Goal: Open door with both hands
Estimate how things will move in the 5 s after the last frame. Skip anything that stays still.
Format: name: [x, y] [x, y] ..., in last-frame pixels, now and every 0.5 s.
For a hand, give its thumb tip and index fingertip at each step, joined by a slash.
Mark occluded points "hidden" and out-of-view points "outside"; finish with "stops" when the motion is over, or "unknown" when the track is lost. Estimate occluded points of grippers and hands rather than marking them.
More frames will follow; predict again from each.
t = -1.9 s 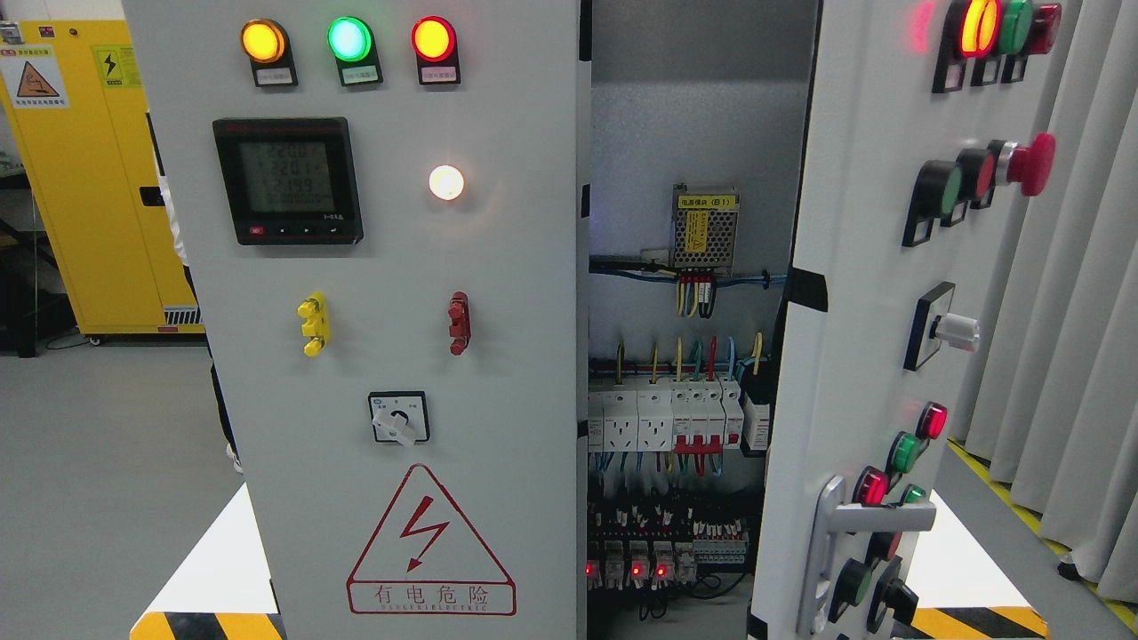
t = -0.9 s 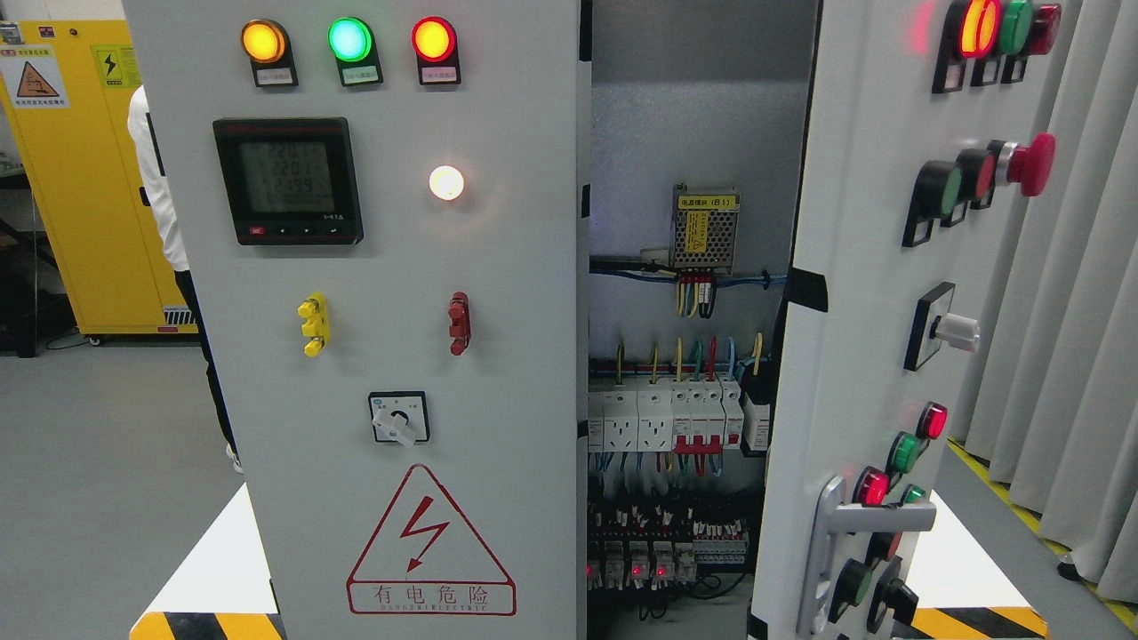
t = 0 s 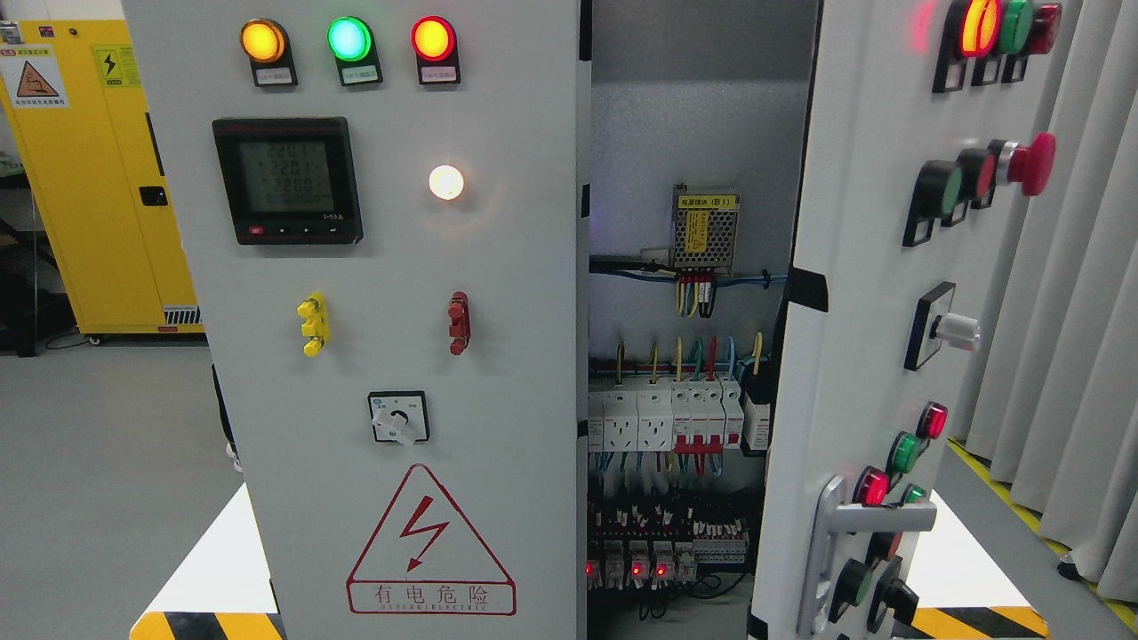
grey cabinet door with push buttons and handle: [884, 306] [884, 306] [884, 306] [884, 306] [884, 306] [884, 306] [884, 306] [884, 306] [884, 306] [902, 306] [962, 313]
left robot hand: outside outside outside outside [494, 638]/[590, 583] [528, 552]/[627, 507] [579, 422]/[685, 391] [656, 327]/[759, 310] [731, 297]/[824, 288] [800, 279]/[887, 275] [859, 284]/[951, 278]

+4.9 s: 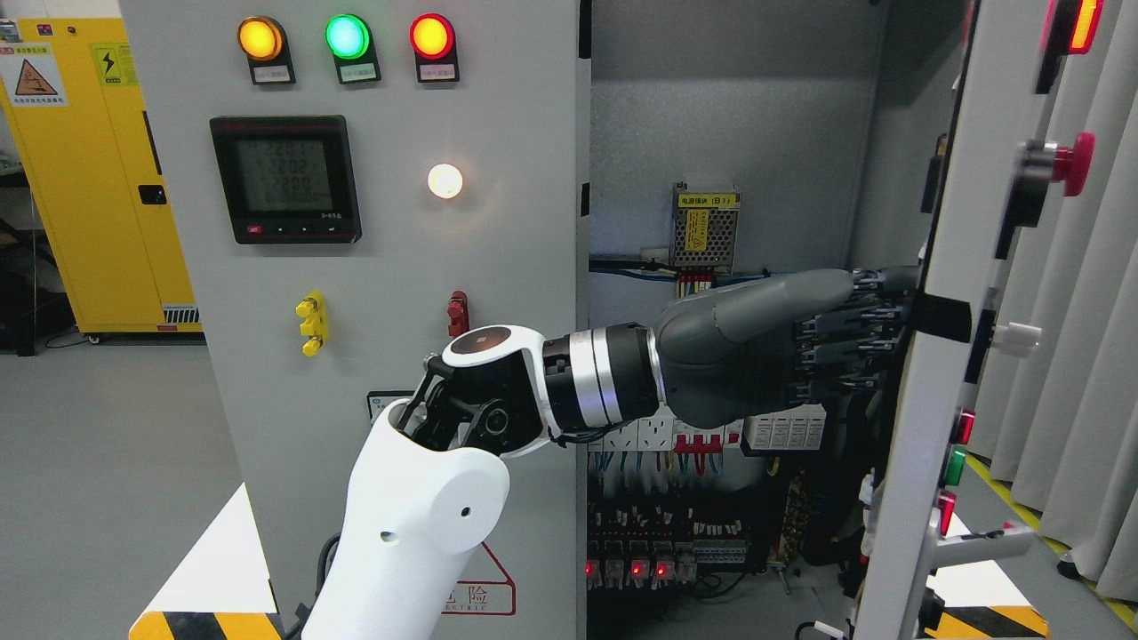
grey cabinet door with push buttons and handle: [955, 311] [996, 320] [1026, 330] [1048, 340] [1057, 346] stops
left robot hand: [850, 284]/[941, 277] [898, 284]/[996, 281] [977, 286]/[1091, 283] [1085, 313]/[1136, 300] [1133, 363]/[1136, 340] [1136, 423]/[1136, 382] [1136, 426]/[1136, 384] [1076, 412]/[1136, 374] [898, 506]/[951, 457] outside outside

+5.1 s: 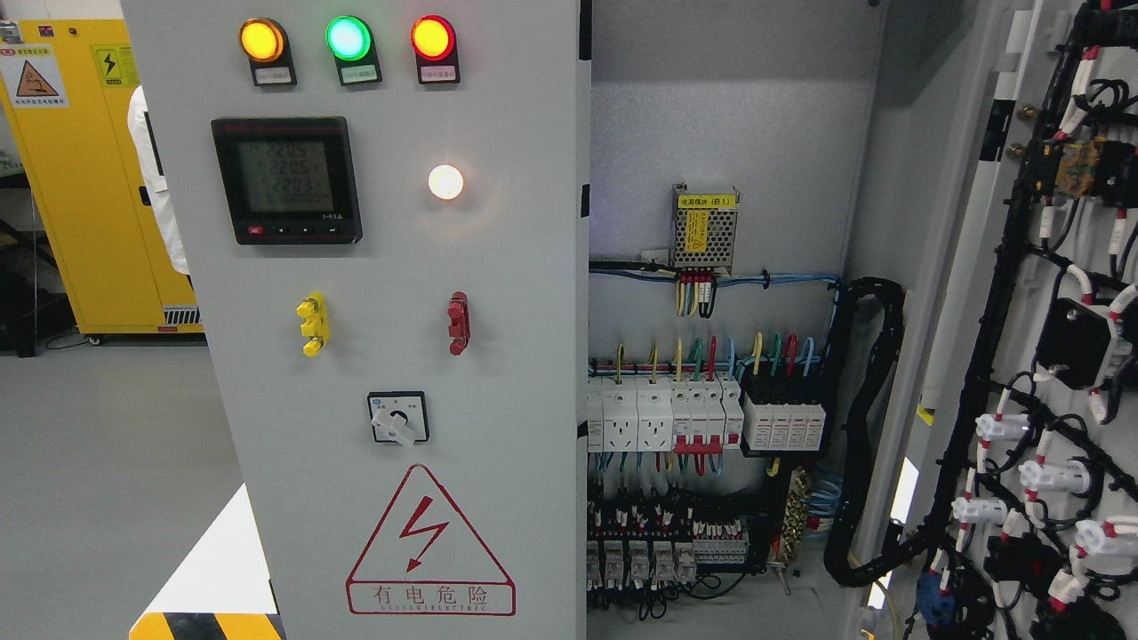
robot's right hand: outside outside outside outside outside outside outside outside outside [683, 596] [636, 498]

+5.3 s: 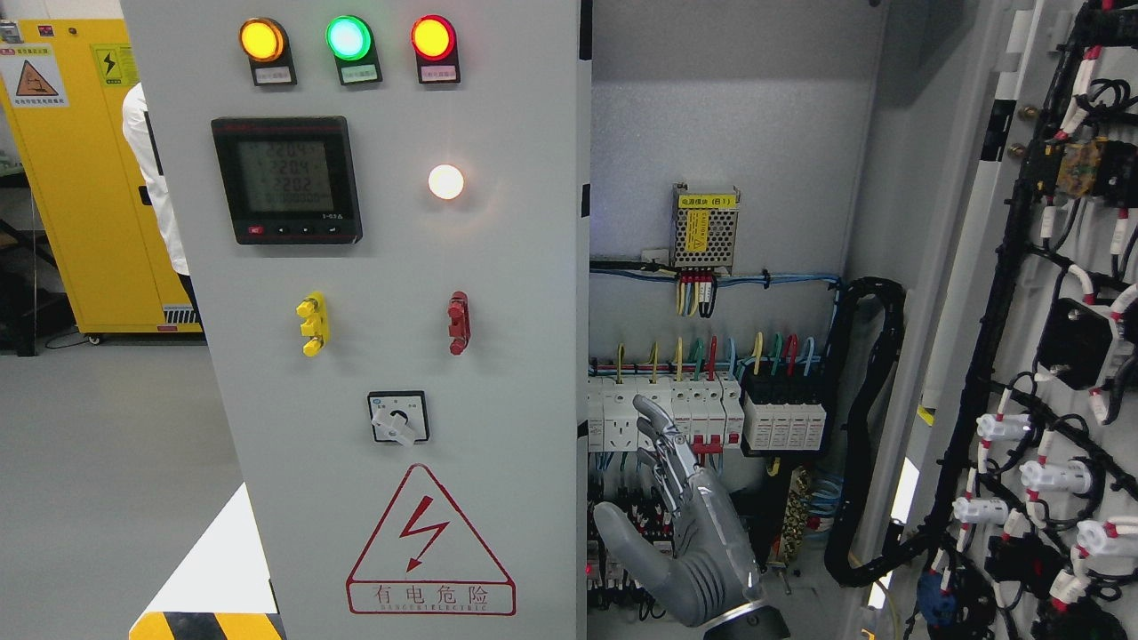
right robot hand: [601, 510]/[638, 400] [586, 451]/[621, 353] [580, 409]/[613, 327] [593, 383]/[617, 318] [604, 376]/[612, 315] [607, 373]/[595, 315] [609, 369]/[582, 313] [608, 362]/[574, 309] [608, 352]/[567, 304] [608, 342]/[560, 301] [604, 335]/[554, 299]

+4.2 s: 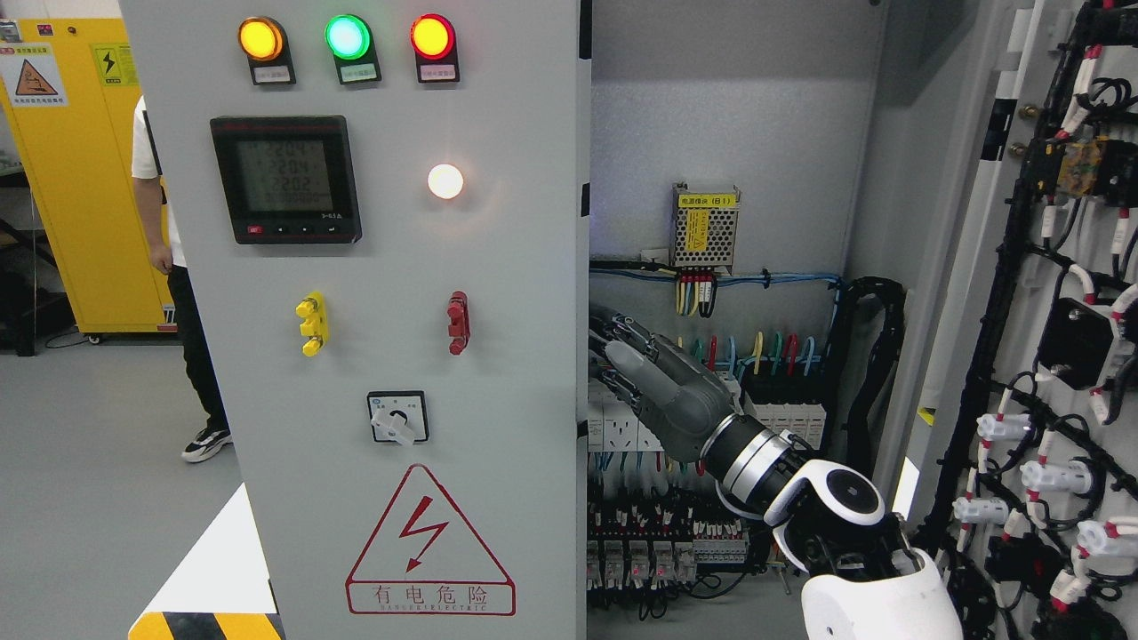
grey cabinet door with meter and warning sign: [389, 306] [389, 306] [388, 306] [387, 306] [383, 307] [354, 309] [144, 316] [103, 345] stops
right robot hand: [610, 347]/[564, 302] [606, 339]/[558, 300] [602, 332]/[552, 298] [605, 329]/[548, 297] [613, 331]/[549, 297] [625, 331]/[552, 298] [631, 364]/[551, 327] [586, 452]/[504, 406] [516, 571]/[438, 498] [444, 614]/[365, 579] outside

